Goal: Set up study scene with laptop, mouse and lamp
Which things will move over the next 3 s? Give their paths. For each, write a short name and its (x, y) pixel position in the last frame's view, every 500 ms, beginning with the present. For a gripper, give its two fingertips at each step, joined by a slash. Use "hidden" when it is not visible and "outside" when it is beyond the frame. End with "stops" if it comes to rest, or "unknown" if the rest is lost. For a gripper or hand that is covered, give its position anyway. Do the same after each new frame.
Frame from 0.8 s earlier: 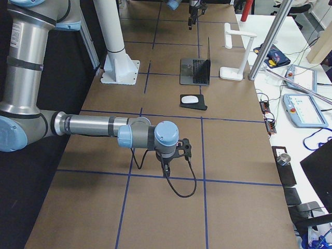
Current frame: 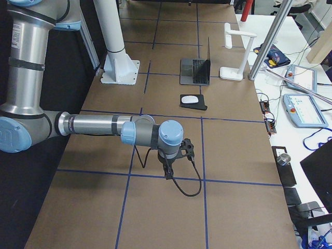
robot's left gripper: outside/(188, 4) outside outside stops
robot's right gripper: (163, 157)/(167, 175) (169, 157)/(173, 175) (171, 159)/(175, 177) stops

